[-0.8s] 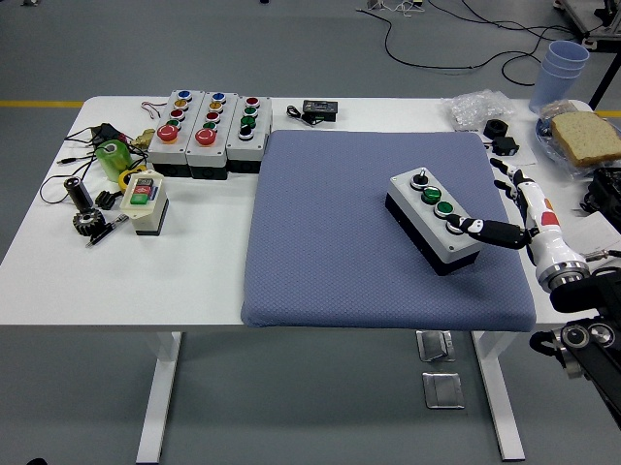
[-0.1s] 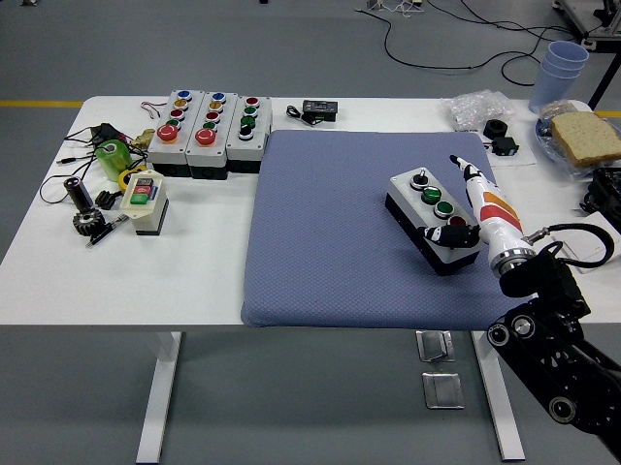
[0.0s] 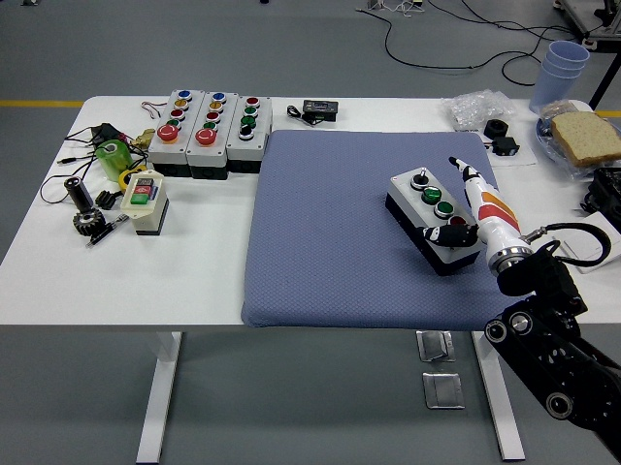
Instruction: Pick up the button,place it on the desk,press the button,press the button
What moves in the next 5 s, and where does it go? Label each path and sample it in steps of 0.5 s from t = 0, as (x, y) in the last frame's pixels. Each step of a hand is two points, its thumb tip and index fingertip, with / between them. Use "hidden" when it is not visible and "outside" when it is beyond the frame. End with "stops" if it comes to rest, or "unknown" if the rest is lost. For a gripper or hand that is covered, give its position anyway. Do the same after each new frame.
grey four-button control box: (434, 220) (439, 218) (436, 219) (436, 217) (419, 208) (379, 221) (369, 245) (373, 246) stops
right robot hand: (417, 231)/(450, 159) (432, 239)/(465, 177) (428, 248)/(459, 187) (431, 249)/(457, 189) (421, 240)/(436, 178) (390, 255)/(384, 187) (386, 275)/(367, 210) (396, 272)/(366, 205) (392, 259)/(363, 189) (411, 235)/(397, 158) (405, 251)/(406, 207)

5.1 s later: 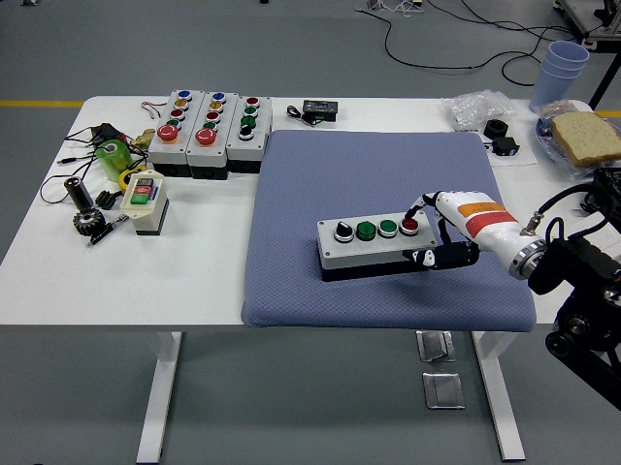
right robot hand: (404, 254)/(408, 217) (406, 262)/(414, 224) (396, 254)/(404, 217) (376, 262)/(383, 224) (379, 265)/(388, 227) (406, 182)/(420, 140) (488, 137)/(499, 107) (563, 138)/(549, 132) (585, 139)/(568, 137) (590, 136)/(574, 133) (589, 135)/(573, 131)

